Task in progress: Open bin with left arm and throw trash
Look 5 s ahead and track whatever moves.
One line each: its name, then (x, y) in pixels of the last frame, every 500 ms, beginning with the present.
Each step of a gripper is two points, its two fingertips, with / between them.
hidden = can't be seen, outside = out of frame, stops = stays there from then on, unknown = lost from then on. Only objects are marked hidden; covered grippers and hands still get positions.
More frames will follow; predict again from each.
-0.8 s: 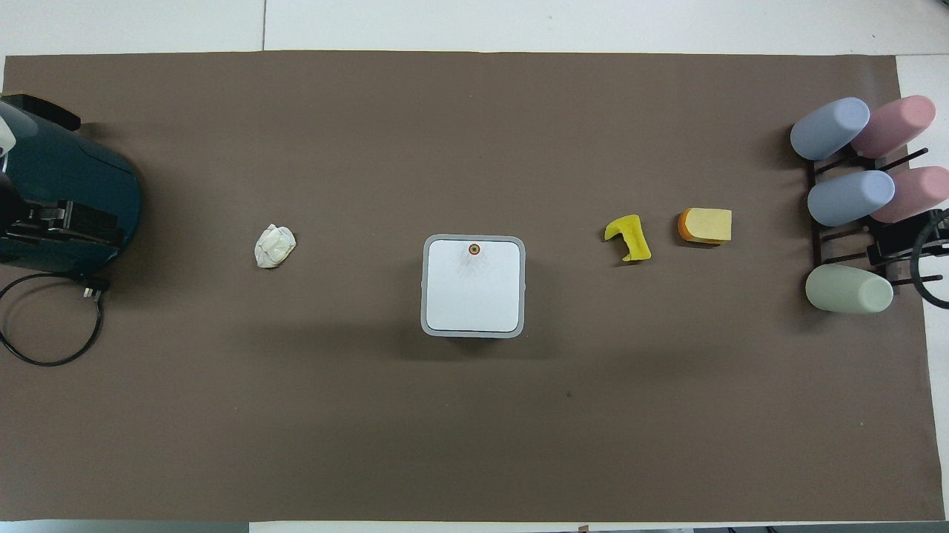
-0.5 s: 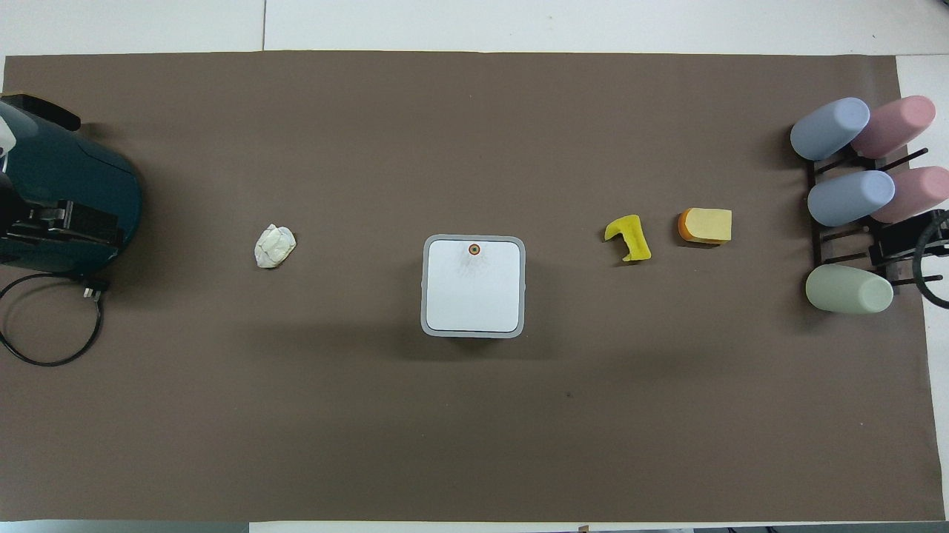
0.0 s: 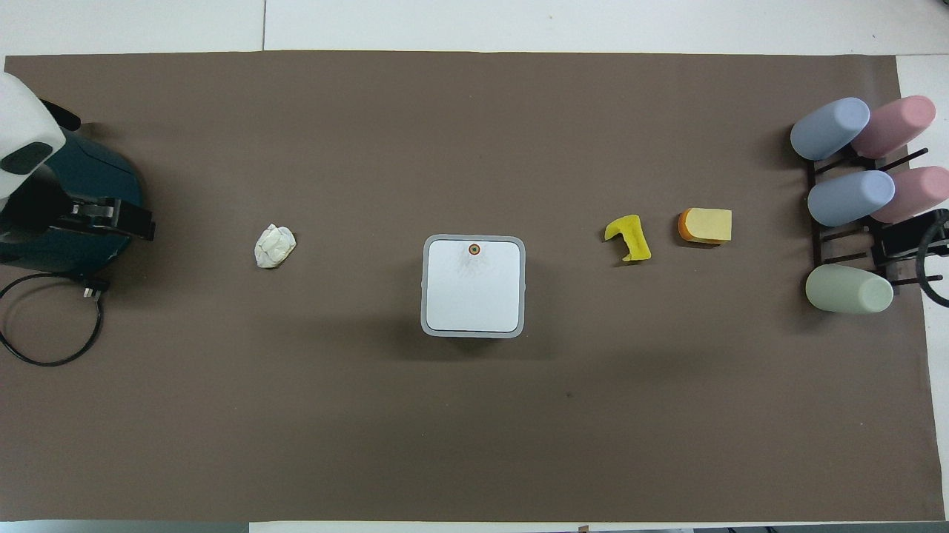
white bin lid: (473, 286) (473, 286) (473, 286) (473, 286) (472, 302) (472, 321) stops
yellow bread piece with orange crust: (706, 225) (706, 225) (706, 225) (706, 225) (707, 225) (710, 222) (679, 207) (548, 204) (475, 256) (487, 285) (482, 286)
robot's left gripper: (145, 228)/(78, 223) (294, 217)/(293, 217) (446, 236)/(445, 236) (469, 243)/(468, 242) (449, 269)/(448, 269) (340, 264)/(316, 261) (229, 249)/(158, 251) (128, 239)/(49, 239) (138, 209)/(60, 208) (243, 203)/(183, 199) (284, 243)/(233, 238)
robot's right gripper: outside/(881, 255) (911, 215)/(836, 216) (806, 216)/(745, 218) (766, 218)/(713, 219) (746, 227)/(702, 227) (722, 230)/(712, 230) (718, 210)/(716, 210) (560, 205)/(557, 204) (484, 255)/(481, 254) (485, 276)/(458, 260) (593, 221)/(534, 211)

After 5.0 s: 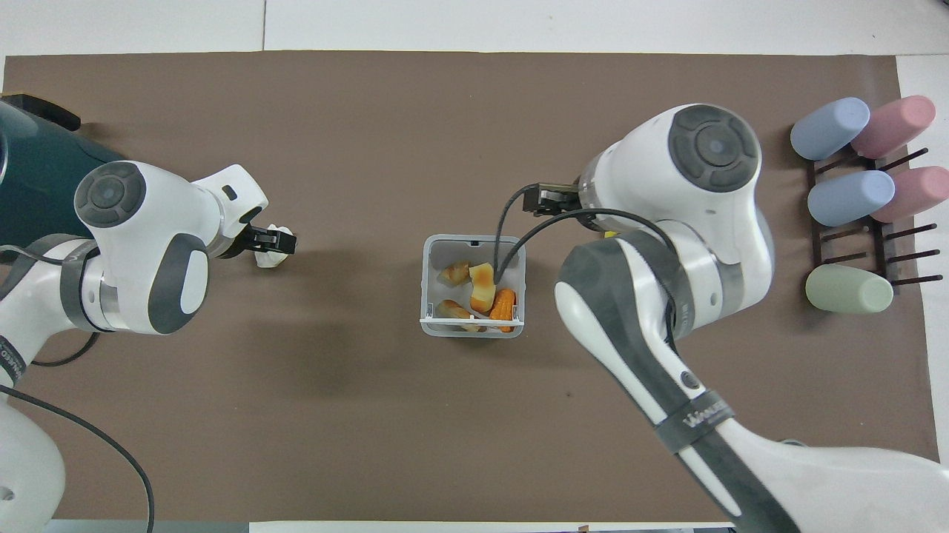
crumpled white paper: (274, 246) (280, 240) (328, 223) (406, 257) (475, 292) (483, 303) stops
yellow and green sponge scrap: (629, 237) (629, 237) (629, 237) (629, 237) (630, 234) (623, 220) (505, 257) (456, 289) (448, 295) stops
robot's left gripper: (284, 243)/(233, 238) (278, 244)/(270, 243) (324, 227)/(323, 227) (411, 254)/(409, 254) (476, 286)/(460, 285) (453, 271)/(392, 272) (295, 231)/(229, 237) (167, 229)/(93, 231) (96, 236)/(14, 235) (95, 241)/(12, 239) (101, 247)/(18, 245)
robot's right gripper: (593, 221)/(534, 211) (652, 225)/(602, 237) (665, 234)/(619, 255) (661, 235)/(617, 251) (640, 241)/(631, 244) (638, 230)/(636, 230) (508, 244)/(507, 244) (481, 287)/(453, 272) (592, 248)/(529, 226) (813, 233)/(732, 222) (898, 255)/(815, 253)

